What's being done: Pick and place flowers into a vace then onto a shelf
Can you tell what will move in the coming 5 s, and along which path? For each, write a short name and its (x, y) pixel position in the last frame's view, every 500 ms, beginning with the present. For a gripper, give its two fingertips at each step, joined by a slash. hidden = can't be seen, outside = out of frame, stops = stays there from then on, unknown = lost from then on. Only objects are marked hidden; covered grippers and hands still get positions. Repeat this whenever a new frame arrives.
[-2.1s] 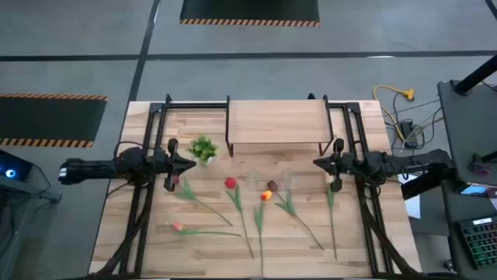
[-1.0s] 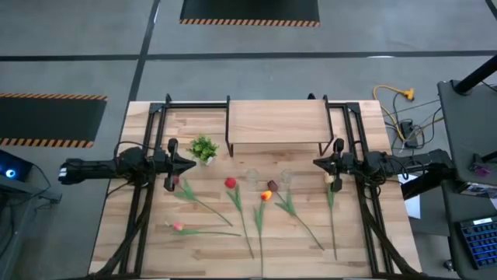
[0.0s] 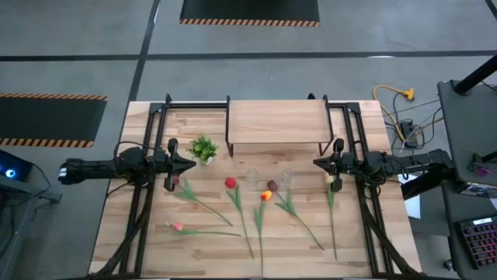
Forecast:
robot's right gripper: (313, 162)/(313, 162) (313, 162)/(313, 162) (313, 162)/(313, 162) (313, 161)/(313, 161) (318, 151)/(318, 150) (304, 162)/(306, 157) (313, 175)/(317, 172) (322, 194)/(331, 189) (327, 197)/(337, 192) (328, 197)/(336, 193) (331, 197)/(333, 196)

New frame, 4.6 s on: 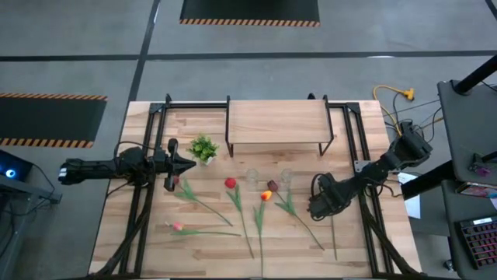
cream tulip: (332, 212) (334, 209) (336, 206) (310, 173) (304, 161) (296, 158) (289, 160) (287, 161) (285, 161) (281, 162) (279, 163)
robot's right gripper: (328, 197)/(335, 194) (333, 196)/(333, 196) (326, 190)/(326, 190) (305, 166)/(305, 166) (304, 152)/(304, 152) (294, 151)/(294, 151) (282, 159)/(282, 159) (282, 157)/(282, 157) (287, 159)/(292, 152) (297, 181)/(301, 167) (293, 205)/(296, 193)

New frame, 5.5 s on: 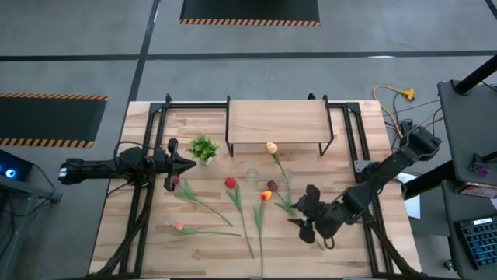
dark purple tulip: (294, 212) (294, 212) (294, 212) (296, 211) (295, 205) (284, 186) (275, 170) (276, 169) (277, 169) (278, 166) (277, 162)
robot's right gripper: (288, 221)/(290, 209) (288, 218)/(291, 208) (288, 212)/(291, 202) (296, 211)/(296, 210) (290, 204)/(290, 204) (279, 188)/(279, 188) (273, 167)/(273, 167) (274, 163)/(274, 163) (280, 164)/(280, 163) (280, 168)/(286, 155) (291, 193)/(294, 175)

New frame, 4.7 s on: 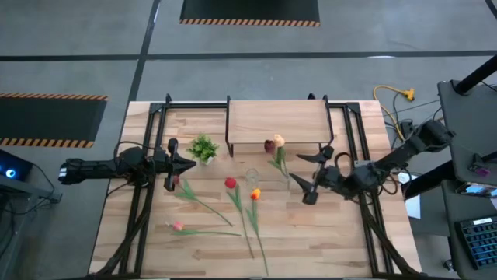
orange-yellow tulip: (257, 226) (257, 226) (257, 226) (257, 226) (257, 226) (259, 225) (265, 225) (273, 212) (284, 184) (279, 165) (273, 165)
clear glass vase: (252, 180) (252, 180) (252, 180) (252, 180) (252, 180) (252, 180) (247, 175) (244, 172) stops
robot's right gripper: (289, 175)/(295, 158) (282, 204)/(284, 188) (263, 217)/(268, 205) (247, 224)/(255, 212) (248, 219)/(257, 209) (252, 223)/(259, 215) (260, 221)/(260, 220) (264, 212)/(264, 212) (280, 179)/(280, 179) (278, 179)/(279, 179) (261, 183)/(261, 183)

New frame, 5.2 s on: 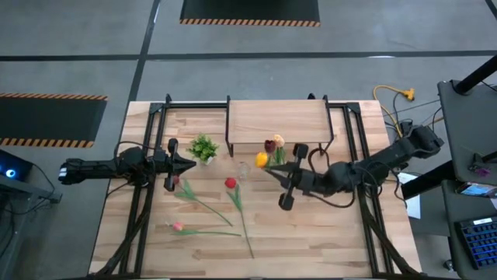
orange-yellow tulip: (270, 165) (280, 165) (278, 168) (279, 170) (285, 165) (286, 162) (285, 158) stops
robot's left gripper: (195, 164)/(195, 164) (195, 164)/(195, 164) (195, 164)/(195, 164) (195, 164)/(195, 164) (195, 164)/(195, 164) (195, 164)/(195, 164) (195, 164)/(195, 164) (195, 164)/(195, 164) (196, 161)/(195, 164) (188, 150)/(186, 160) (203, 149)/(204, 156)
robot's right gripper: (265, 170)/(265, 170) (273, 167)/(273, 167) (272, 170)/(272, 170) (274, 174)/(274, 173) (276, 171)/(279, 161) (294, 181)/(293, 167) (310, 189)/(306, 177) (324, 187)/(320, 175) (318, 182)/(316, 171) (319, 181)/(317, 169) (317, 176)/(316, 164)

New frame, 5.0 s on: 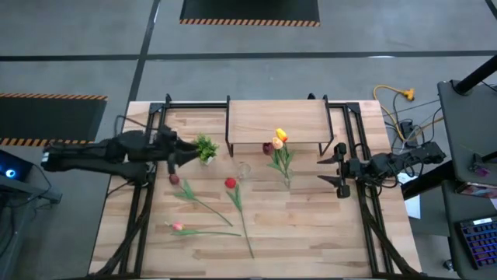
red tulip: (240, 212) (240, 212) (240, 212) (240, 212) (240, 212) (237, 213) (229, 210) (228, 194) (238, 164) (234, 157) (245, 156)
clear glass vase: (243, 172) (243, 172) (243, 172) (243, 172) (243, 172) (243, 172) (249, 175) (256, 178) stops
robot's left gripper: (203, 149)/(204, 156) (216, 167)/(222, 173) (222, 186)/(230, 193) (232, 196)/(240, 200) (236, 199)/(245, 202) (236, 200)/(242, 203) (237, 204)/(237, 205) (234, 181)/(234, 181) (243, 167)/(243, 167) (231, 155)/(231, 156) (248, 154)/(248, 154)
robot's right gripper: (317, 176)/(316, 164) (317, 176)/(316, 164) (317, 171)/(317, 160) (317, 169)/(318, 158) (317, 169)/(318, 158) (317, 169)/(318, 158) (317, 169)/(318, 158) (317, 168)/(318, 157) (317, 167)/(318, 156) stops

